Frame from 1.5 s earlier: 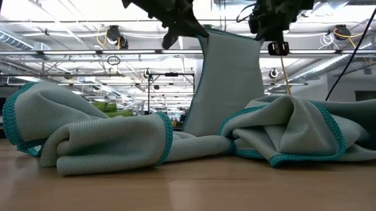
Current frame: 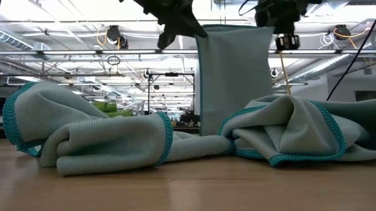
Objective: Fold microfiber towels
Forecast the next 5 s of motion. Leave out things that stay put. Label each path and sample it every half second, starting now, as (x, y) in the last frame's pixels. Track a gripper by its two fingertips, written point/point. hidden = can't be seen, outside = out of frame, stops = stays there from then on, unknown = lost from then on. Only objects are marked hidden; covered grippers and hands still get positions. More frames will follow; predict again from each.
grey microfiber towel with teal trim: (234, 82) (223, 79) (212, 75) (205, 73) (209, 77) (217, 83) (220, 90) (220, 86) (215, 96) (209, 113) (204, 120)
robot's left gripper: (200, 40)/(201, 40) (199, 36)/(200, 36) (194, 28)/(194, 28) (190, 19)/(190, 19) (194, 30)/(195, 29) (190, 37)/(190, 37) (191, 56)/(191, 56) (190, 49)/(190, 49) (184, 60)/(184, 60) (178, 93)/(178, 92) (176, 104)/(176, 104)
robot's right gripper: (274, 37)/(274, 37) (256, 33)/(256, 33) (238, 37)/(238, 37) (227, 30)/(227, 30) (245, 34)/(245, 34) (258, 43)/(258, 43) (272, 57)/(272, 57) (277, 50)/(277, 50) (265, 66)/(265, 66) (240, 102)/(240, 102) (236, 114)/(236, 114)

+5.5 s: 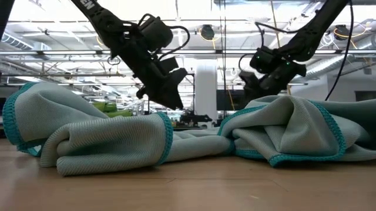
grey microfiber towel with teal trim: (207, 134) (207, 134) (207, 134) (207, 134) (207, 133) (207, 126) (206, 127) (206, 127) (206, 128) (206, 128) (207, 123)
robot's left gripper: (177, 108)/(183, 107) (184, 80)/(187, 75) (194, 123)/(196, 129) (185, 138)/(185, 144) (183, 140)/(183, 141) (187, 120)/(187, 120) (184, 122)/(184, 122) (183, 122)/(184, 122) (184, 122)/(184, 122) (183, 122)/(183, 122) (185, 114)/(185, 113)
robot's right gripper: (238, 112)/(245, 120) (261, 79)/(262, 90) (260, 78)/(261, 88) (261, 86)/(261, 95) (249, 100)/(248, 108) (238, 102)/(234, 105) (232, 117)/(229, 118) (230, 126)/(228, 125) (229, 129)/(227, 126) (226, 133)/(226, 133) (238, 118)/(238, 118)

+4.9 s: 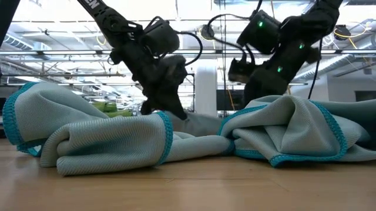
grey microfiber towel with teal trim: (207, 126) (208, 111) (206, 117) (206, 109) (206, 117) (205, 124) (203, 131) stops
robot's left gripper: (184, 119)/(185, 119) (189, 90)/(190, 89) (181, 105)/(181, 105) (180, 83)/(180, 83) (181, 106)/(181, 106) (180, 114)/(181, 114) (184, 91)/(190, 86) (192, 122)/(195, 120) (195, 136)/(199, 135) (195, 136)/(199, 135) (192, 116)/(196, 113)
robot's right gripper: (236, 128)/(236, 128) (248, 101)/(248, 101) (234, 106)/(234, 106) (240, 87)/(240, 87) (238, 100)/(238, 101) (237, 108)/(238, 111) (256, 113)/(269, 124) (237, 113)/(260, 129) (222, 122)/(246, 141) (212, 130)/(228, 144) (218, 137)/(220, 139)

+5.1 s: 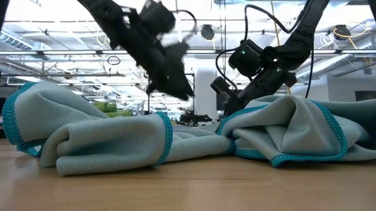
grey microfiber towel with teal trim: (201, 130) (209, 99) (214, 80) (219, 74) (219, 67) (219, 65) (218, 63) (216, 60) (210, 57) (170, 62) (135, 80)
robot's left gripper: (189, 102)/(194, 98) (183, 71)/(191, 59) (209, 59)/(210, 39) (210, 66)/(206, 49) (209, 63)/(204, 48) (214, 64)/(208, 51) (226, 67)/(217, 53) (219, 64)/(216, 57) (207, 48)/(207, 47) (172, 48)/(172, 47) (133, 68)/(133, 67)
robot's right gripper: (218, 133)/(219, 134) (213, 81)/(214, 82) (227, 53)/(227, 54) (228, 52)/(228, 53) (227, 47)/(227, 49) (227, 45)/(227, 46) (226, 43)/(226, 44) (226, 43)/(226, 44) (227, 42)/(230, 56) (232, 39)/(236, 59) (235, 40)/(239, 60)

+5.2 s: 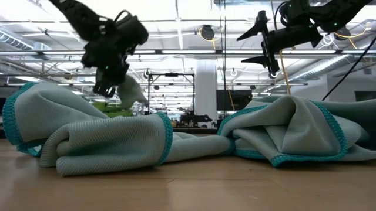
grey microfiber towel with teal trim: (129, 92) (125, 94) (119, 96) (113, 99) (108, 100) (103, 102) (102, 104) (101, 105) stops
robot's left gripper: (123, 80)/(123, 80) (114, 82)/(115, 81) (110, 81)/(110, 81) (100, 90)/(104, 88) (92, 91)/(106, 85) (92, 87)/(103, 80) (109, 65)/(111, 64) (102, 93)/(102, 93) (92, 101)/(92, 101) (111, 64)/(111, 64) (110, 65)/(115, 58)
robot's right gripper: (236, 40)/(241, 60) (238, 41)/(243, 60) (238, 40)/(243, 59) (238, 40)/(242, 59) (235, 37)/(239, 57) (235, 38)/(239, 57) (234, 34)/(238, 54) (232, 30)/(235, 52) (227, 21)/(230, 44) (226, 16)/(230, 42) (228, 14)/(235, 43)

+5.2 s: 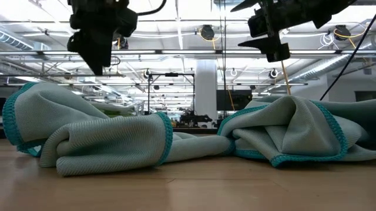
grey microfiber towel with teal trim: (106, 134) (106, 134) (106, 134) (106, 134) (107, 133) (109, 131) (111, 129) (107, 129) (103, 128) (110, 139) (135, 132)
robot's left gripper: (101, 76)/(108, 68) (75, 101)/(92, 89) outside/(24, 106) (24, 155)/(45, 144) (50, 158)/(51, 158) (81, 117)/(81, 117) (102, 82)/(103, 82) (87, 80)/(87, 80) (68, 81)/(68, 80) (64, 62)/(73, 52) (140, 54)/(146, 46)
robot's right gripper: (231, 11)/(239, 41) (239, 19)/(249, 50) (244, 19)/(254, 52) (244, 20)/(254, 52) (242, 23)/(252, 54) (234, 35)/(246, 62) (213, 32)/(222, 62) (186, 77)/(196, 105) (188, 114)/(202, 139) (195, 133)/(198, 137) (202, 100)/(202, 100)

